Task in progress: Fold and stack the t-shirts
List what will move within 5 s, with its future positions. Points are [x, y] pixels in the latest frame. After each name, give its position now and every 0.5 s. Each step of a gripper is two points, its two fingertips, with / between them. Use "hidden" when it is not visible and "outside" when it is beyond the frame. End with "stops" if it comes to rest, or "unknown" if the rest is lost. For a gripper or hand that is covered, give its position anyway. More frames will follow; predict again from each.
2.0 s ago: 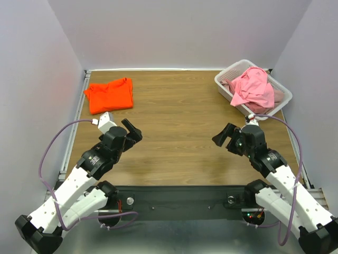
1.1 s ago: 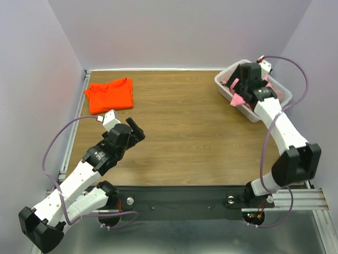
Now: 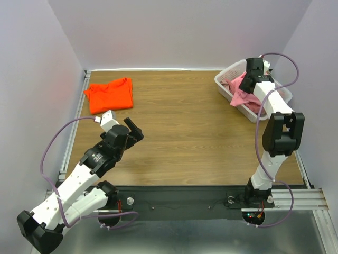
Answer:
light pink t-shirt: [251, 90] [250, 87] [222, 93] [172, 101] [132, 122] [174, 131] [183, 132] [183, 132] [183, 132] [180, 117] [183, 106]
robot's left gripper: [125, 139]/[141, 129] [125, 139]/[140, 129] [126, 141]/[141, 132] [127, 142]/[142, 132] [123, 145]/[136, 134] [129, 148]/[142, 137] [131, 146]/[144, 135] [137, 130]/[149, 122] [147, 123]/[147, 123] [132, 88]/[132, 88] [92, 78]/[92, 78]
robot's right gripper: [246, 89]/[246, 89] [266, 42]/[266, 42] [217, 40]/[217, 40] [142, 62]/[142, 62] [143, 70]/[143, 70] [224, 117]/[224, 117] [230, 120]/[230, 120] [229, 122]/[229, 122] [229, 121]/[229, 121] [241, 95]/[241, 95] [282, 68]/[282, 68]

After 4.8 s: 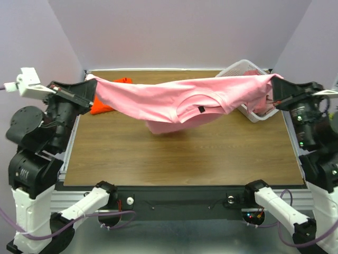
light pink t-shirt: [182, 102] [184, 115] [174, 101] [172, 109] [177, 126] [178, 127] [180, 131] [182, 135] [182, 140] [183, 140] [181, 132]
robot's left gripper: [98, 77]/[98, 77] [104, 65]/[104, 65] [93, 41]/[93, 41] [116, 138]/[116, 138] [109, 150]/[119, 135] [128, 138]/[141, 126] [155, 137]/[169, 130] [195, 173]/[209, 168] [193, 168]/[209, 165] [153, 157]/[168, 148] [151, 143]/[163, 133]
robot's right gripper: [274, 74]/[274, 74] [250, 53]/[250, 53] [235, 30]/[235, 30] [235, 105]/[235, 105] [229, 126]/[247, 132] [215, 132]/[231, 137] [205, 139]/[221, 143] [180, 108]/[195, 108] [173, 104]/[186, 101] [197, 131]/[212, 132] [197, 141]/[213, 144]

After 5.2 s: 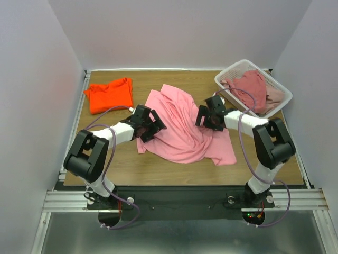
light pink t-shirt: [181, 127] [179, 124] [178, 124] [178, 124] [178, 124] [177, 124] [177, 125] [176, 125] [175, 113] [165, 112] [185, 154]
robot's left gripper: [153, 137]/[166, 128] [135, 143]/[149, 131] [125, 162]/[136, 150] [131, 151]/[135, 147] [135, 148]/[135, 148] [132, 142]/[132, 142] [133, 143]/[133, 143] [130, 144]/[130, 144] [116, 105]/[116, 105] [36, 85]/[36, 85] [47, 93]/[47, 93]
robot's right gripper: [198, 124]/[213, 128] [203, 111]/[220, 113] [216, 130]/[232, 136] [219, 133]/[234, 140] [225, 135]/[241, 144] [231, 145]/[245, 154] [230, 143]/[240, 149] [232, 140]/[232, 140] [244, 93]/[244, 93] [308, 50]/[308, 50] [332, 61]/[332, 61]

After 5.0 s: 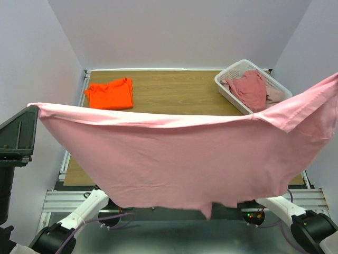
light pink t-shirt: [185, 153] [185, 158] [177, 153] [177, 153] [177, 159] [176, 160] [176, 161] [176, 161] [177, 158] [178, 146] [177, 140]
robot's left gripper: [42, 94]/[42, 94] [110, 98]/[110, 98] [120, 109]/[120, 109] [121, 110]/[121, 110] [118, 127]/[118, 127] [117, 132]/[117, 132] [115, 138]/[118, 134] [108, 135]/[120, 121] [124, 131]/[136, 119] [122, 120]/[133, 109] [120, 118]/[132, 108]
robot's right gripper: outside [243, 72]/[243, 72] [218, 93]/[218, 93] [219, 98]/[219, 98] [229, 119]/[229, 119] [227, 140]/[227, 140] [226, 151]/[228, 152] [218, 133]/[234, 140] [208, 126]/[223, 132] [205, 111]/[221, 116] [204, 110]/[219, 114]

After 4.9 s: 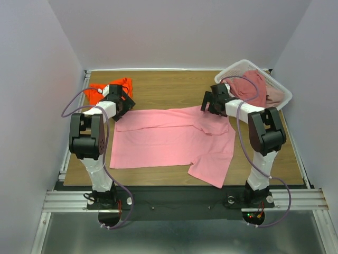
light pink t-shirt: [177, 140] [177, 140] [177, 140] [178, 140] [178, 140] [178, 140] [178, 140] [178, 140] [178, 139] [177, 136] [177, 131]
robot's left gripper: [121, 117]/[132, 106] [105, 133]/[116, 118] [111, 160]/[120, 144] [120, 164]/[131, 150] [125, 157]/[125, 157] [125, 158]/[125, 158] [126, 157]/[126, 157] [126, 157]/[126, 157] [126, 157]/[126, 157] [127, 157]/[127, 157] [125, 150]/[125, 150]
robot's right gripper: [204, 109]/[219, 113] [210, 111]/[226, 117] [213, 124]/[227, 132] [212, 127]/[227, 135] [214, 132]/[228, 140] [212, 144]/[226, 151] [207, 178]/[224, 181] [214, 182]/[223, 183] [218, 179]/[218, 179] [214, 151]/[214, 151] [220, 134]/[220, 134]

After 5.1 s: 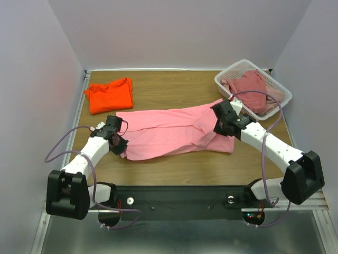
robot's left gripper: [124, 150]/[124, 150] [125, 138]/[125, 138] [123, 134]/[123, 134] [123, 137]/[123, 137] [119, 150]/[119, 150] [119, 142]/[119, 142] [112, 137]/[126, 127] [110, 141]/[123, 129] [112, 146]/[124, 134] [116, 142]/[122, 137] [110, 144]/[118, 136]
robot's right gripper: [220, 130]/[220, 130] [220, 121]/[220, 121] [220, 117]/[220, 117] [220, 118]/[220, 118] [225, 127]/[225, 127] [221, 118]/[221, 118] [217, 110]/[219, 111] [211, 111]/[226, 116] [194, 125]/[208, 128] stops

